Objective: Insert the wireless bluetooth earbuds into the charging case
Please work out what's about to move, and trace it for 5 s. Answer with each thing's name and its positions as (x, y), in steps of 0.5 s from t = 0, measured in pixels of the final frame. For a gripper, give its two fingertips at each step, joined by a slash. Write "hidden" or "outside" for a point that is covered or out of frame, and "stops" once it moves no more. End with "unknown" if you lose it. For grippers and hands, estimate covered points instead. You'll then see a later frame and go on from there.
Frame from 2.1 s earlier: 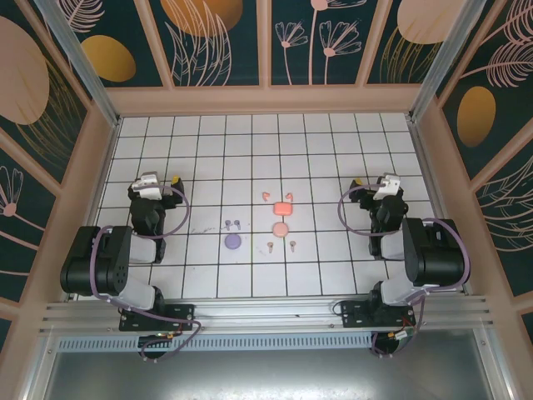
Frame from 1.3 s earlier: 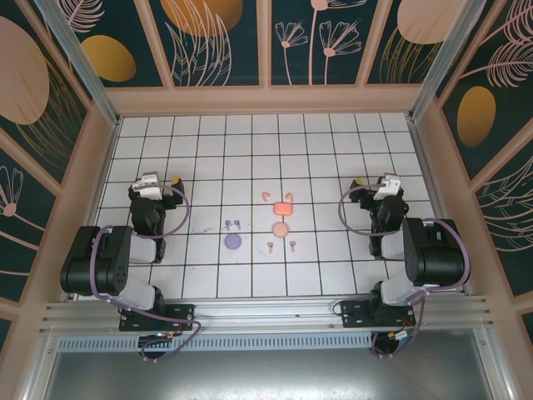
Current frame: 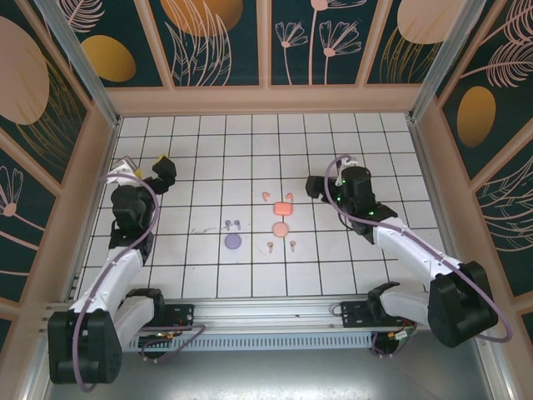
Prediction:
robot's left gripper: (139, 168)/(163, 156) (151, 181)/(169, 164) (159, 194)/(177, 175) (158, 196)/(177, 178) (152, 196)/(174, 178) (149, 197)/(172, 179) (149, 197)/(171, 178) (149, 197)/(171, 179) (149, 197)/(171, 179) (156, 187)/(176, 171) (188, 196)/(202, 186)
robot's right gripper: (312, 179)/(336, 182) (259, 201)/(286, 198) (235, 216)/(262, 211) (225, 237)/(251, 229) (224, 242)/(244, 233) (222, 243)/(241, 234) (223, 245)/(241, 236) (224, 245)/(240, 237) (225, 246)/(237, 239) (226, 224)/(239, 219) (246, 171)/(258, 176)

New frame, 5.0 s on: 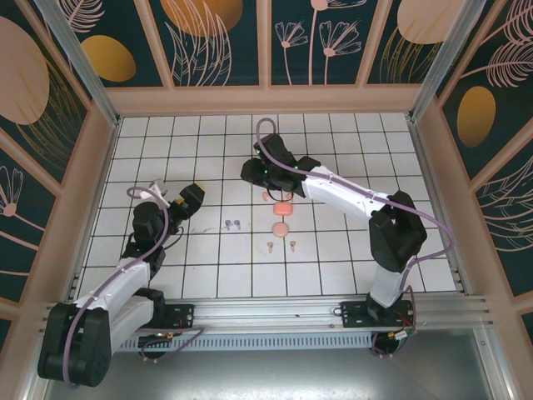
round purple charging case: hidden hidden (239, 172) (238, 171) (237, 171) (236, 172) (236, 172) (239, 171) (257, 173) (263, 184) (263, 183)
robot's left gripper: (186, 197)/(200, 185) (209, 193)/(221, 187) (226, 181)/(236, 178) (225, 176)/(234, 174) (228, 173)/(237, 171) (233, 171)/(237, 170) (234, 171)/(237, 170) (238, 174)/(240, 173) (255, 175)/(257, 177) (261, 186)/(263, 188) (261, 186)/(263, 187)
robot's right gripper: (247, 173)/(259, 177) (236, 163)/(246, 171) (234, 164)/(243, 172) (232, 162)/(241, 171) (229, 163)/(239, 172) (230, 164)/(239, 173) (229, 163)/(240, 174) (256, 150)/(270, 167) (290, 169)/(307, 174) (274, 185)/(288, 182) (266, 188)/(278, 186)

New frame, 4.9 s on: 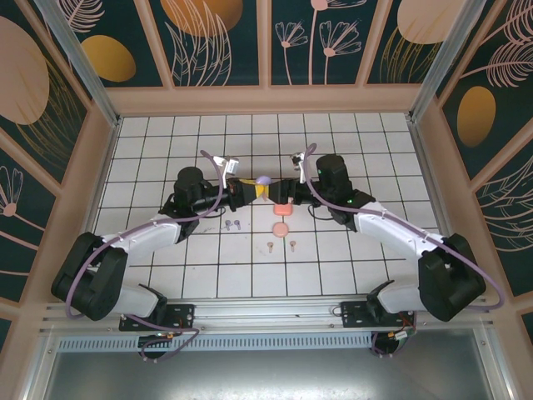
round purple charging case: (263, 183) (263, 182) (264, 181) (264, 179) (263, 178) (263, 178) (265, 180) (273, 184) (276, 188) (274, 192) (273, 193)
robot's left gripper: (261, 186)/(263, 187) (260, 185)/(262, 186) (261, 184)/(263, 186) (262, 183)/(263, 185) (262, 182)/(263, 183) (261, 182)/(262, 183) (260, 182)/(264, 187) (255, 163)/(269, 177) (263, 180)/(270, 190) (266, 187)/(272, 195) (267, 191)/(272, 197)
robot's right gripper: (266, 189)/(278, 186) (270, 183)/(281, 182) (277, 187)/(285, 186) (273, 184)/(279, 183) (269, 182)/(274, 181) (268, 179)/(270, 179) (270, 179)/(270, 179) (281, 181)/(282, 181) (283, 188)/(283, 188) (280, 191)/(280, 191) (277, 190)/(277, 190)

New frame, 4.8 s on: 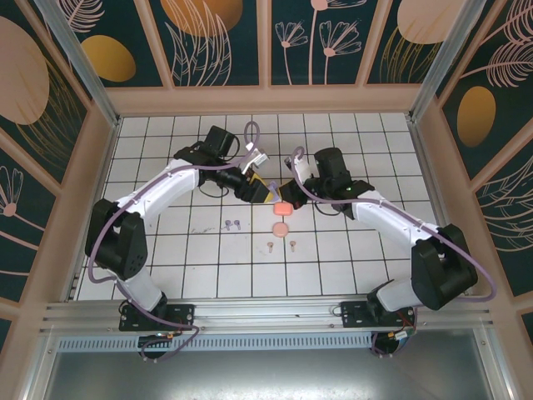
round purple charging case: (273, 193) (272, 193) (270, 193) (265, 188) (251, 177) (229, 175) (201, 178) (188, 178) (179, 176) (174, 174) (173, 173)
robot's left gripper: (267, 189)/(272, 196) (268, 193)/(272, 198) (270, 195)/(271, 197) (266, 195)/(268, 197) (252, 180)/(255, 182) (230, 177)/(234, 179) (205, 180)/(210, 181) (182, 183)/(187, 183) (183, 177)/(187, 178) (178, 175)/(183, 176) (177, 175)/(181, 175)
robot's right gripper: (278, 190)/(278, 190) (275, 191)/(275, 191) (276, 191)/(276, 191) (275, 189)/(282, 184) (282, 185)/(296, 178) (277, 187)/(292, 188) (254, 201)/(270, 200) (228, 210)/(244, 209) (222, 212)/(235, 212) (222, 219)/(233, 218) (223, 221)/(232, 219)

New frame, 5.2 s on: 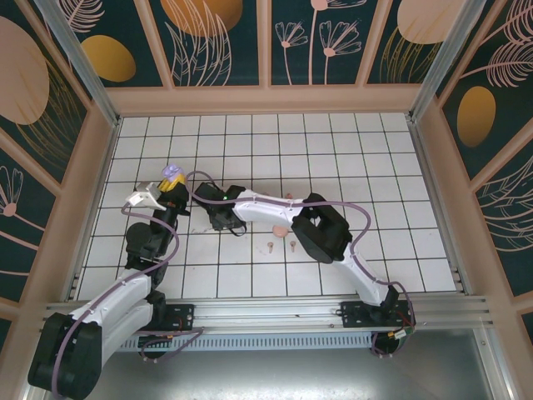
round purple charging case: (172, 173) (172, 173) (173, 172) (177, 168) (196, 169) (224, 180) (234, 173) (244, 165) (246, 166) stops
purple earbud: hidden hidden hidden hidden hidden hidden hidden (254, 158) (250, 161) (248, 163) (246, 165)
robot's left gripper: (176, 175)/(181, 175) (176, 175)/(181, 175) (176, 175)/(181, 175) (181, 168)/(186, 169) (197, 170)/(201, 172) (229, 187)/(232, 190) (237, 174)/(240, 178) (249, 169)/(251, 174) (252, 171)/(255, 176) stops
robot's right gripper: (223, 222)/(232, 221) (225, 222)/(232, 221) (226, 222)/(231, 221) (232, 203)/(237, 202) (250, 172)/(255, 172) (263, 148)/(268, 149) (260, 151)/(265, 150) (256, 157)/(261, 155) (250, 166)/(254, 162) stops

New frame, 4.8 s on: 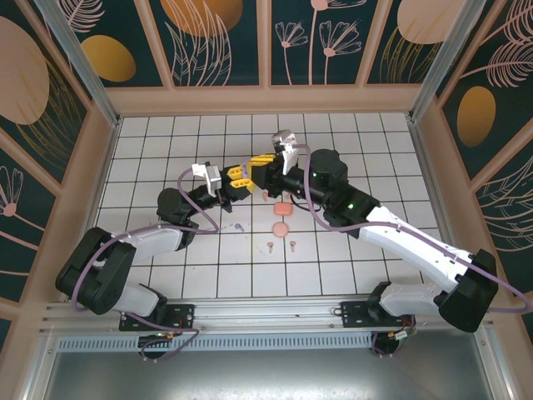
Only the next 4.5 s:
purple earbud: (246, 165) (246, 166) (246, 166) (246, 167) (247, 167) (246, 167) (242, 169) (244, 174) stops
robot's right gripper: (249, 165)/(252, 161) (250, 163)/(253, 160) (249, 164)/(252, 161) (248, 166)/(251, 164) (241, 176)/(252, 166) (254, 149)/(273, 139) (274, 150)/(290, 147) (249, 176)/(259, 170) (248, 181)/(257, 175) (245, 181)/(253, 175)

